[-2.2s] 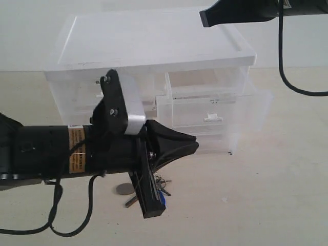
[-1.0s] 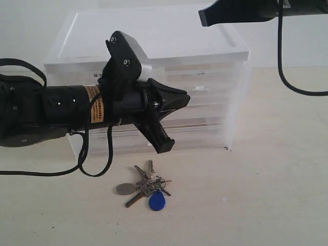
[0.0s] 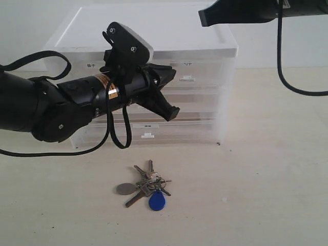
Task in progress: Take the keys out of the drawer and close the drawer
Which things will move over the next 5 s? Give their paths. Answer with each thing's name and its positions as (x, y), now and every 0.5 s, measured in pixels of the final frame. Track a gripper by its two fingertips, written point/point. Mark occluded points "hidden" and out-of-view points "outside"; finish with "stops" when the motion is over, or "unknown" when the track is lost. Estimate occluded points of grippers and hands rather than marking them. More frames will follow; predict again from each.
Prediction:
translucent plastic drawer cabinet: (142, 74) (142, 74) (142, 74) (142, 74) (143, 77) (143, 80) (144, 83) (140, 85) (137, 87) stops
small clear plastic drawer: (186, 74) (186, 74) (186, 74) (186, 74) (187, 78) (189, 82) (190, 86) (188, 88) (186, 90) stops
robot's left gripper: (172, 72)/(173, 73) (167, 66)/(169, 67) outside (22, 30)/(24, 29) (58, 45)/(60, 45) (64, 47)/(66, 47) (58, 58)/(59, 58) (35, 24)/(37, 24) outside stops
robot's right gripper: (230, 3)/(230, 3) (230, 4)/(231, 4) (276, 9)/(286, 9) (258, 40)/(259, 40) (240, 37)/(240, 37) (230, 56)/(230, 56) (234, 63)/(234, 63) (234, 33)/(234, 33) outside stops

